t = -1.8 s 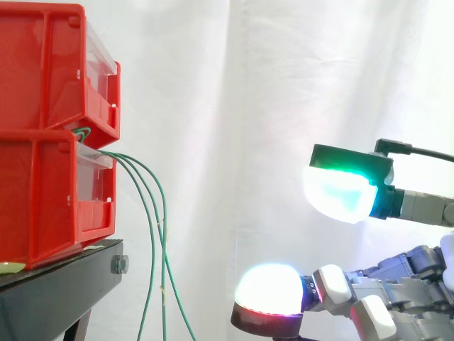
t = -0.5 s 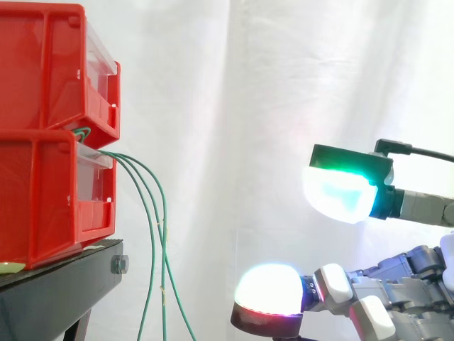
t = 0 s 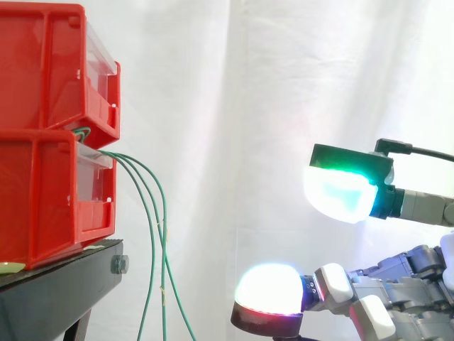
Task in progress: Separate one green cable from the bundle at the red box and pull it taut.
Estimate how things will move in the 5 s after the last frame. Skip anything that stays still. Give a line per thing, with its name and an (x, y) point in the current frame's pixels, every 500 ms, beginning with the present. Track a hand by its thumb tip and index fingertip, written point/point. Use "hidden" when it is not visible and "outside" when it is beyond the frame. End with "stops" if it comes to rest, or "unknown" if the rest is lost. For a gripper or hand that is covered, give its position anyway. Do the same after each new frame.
robot hand with glowing fingertips: (312, 190)/(245, 284) (312, 190)/(245, 284) (312, 190)/(245, 284) (312, 190)/(245, 283) (312, 194)/(245, 283) (312, 196)/(246, 287) (312, 196)/(247, 294) stops

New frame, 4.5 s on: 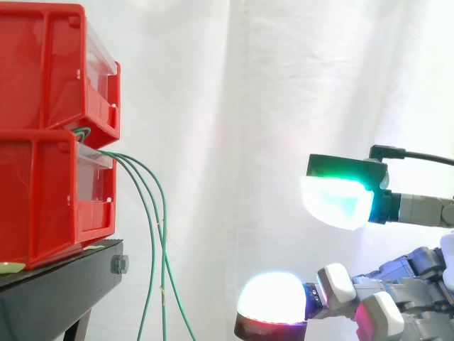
robot hand with glowing fingertips: (309, 199)/(247, 294) (309, 197)/(247, 294) (310, 195)/(247, 294) (311, 193)/(247, 294) (311, 193)/(247, 294) (311, 193)/(247, 294) (311, 193)/(247, 293) (311, 193)/(245, 285) stops

